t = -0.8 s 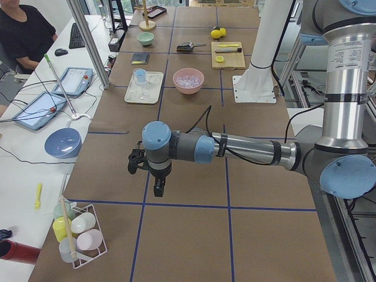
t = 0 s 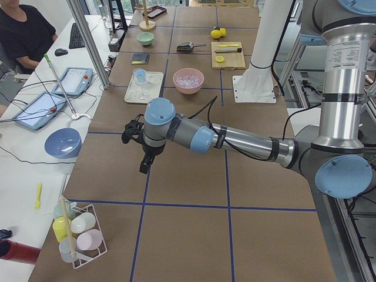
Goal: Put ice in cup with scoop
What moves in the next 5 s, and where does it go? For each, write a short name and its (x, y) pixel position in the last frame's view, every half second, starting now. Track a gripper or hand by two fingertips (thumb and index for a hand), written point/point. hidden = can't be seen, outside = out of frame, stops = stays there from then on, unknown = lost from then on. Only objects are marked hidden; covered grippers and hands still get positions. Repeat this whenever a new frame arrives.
person's left hand: outside outside (27, 5)/(24, 1) (28, 7)/(27, 1) (30, 10)/(29, 5) (31, 11)/(29, 8) (28, 11)/(26, 5) (26, 10)/(24, 4) stops
robot's left gripper: (145, 171)/(155, 152) (136, 144)/(153, 133) (155, 130)/(171, 123) (160, 115)/(176, 111) (162, 102)/(177, 99) (166, 94)/(181, 93) (169, 93)/(183, 91) (169, 92)/(184, 90) (169, 91)/(184, 89) stops
robot's right gripper: (182, 5)/(182, 1) (182, 5)/(182, 1) (180, 8)/(180, 4) (178, 17)/(178, 13) (180, 25)/(181, 21) (186, 35)/(189, 30) (194, 44)/(197, 39) (197, 48)/(200, 42) (198, 49)/(200, 43) (199, 49)/(200, 45) (200, 48)/(200, 47)

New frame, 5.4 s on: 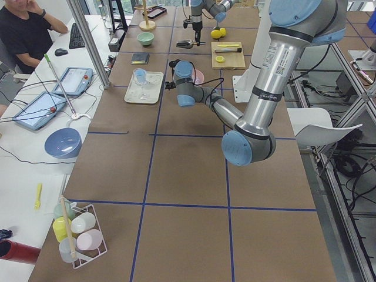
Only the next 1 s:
metal scoop: (187, 44) (181, 38) (175, 33)
robot's right gripper: (199, 46)/(199, 45) (191, 39)/(191, 38) (187, 36)/(187, 34)

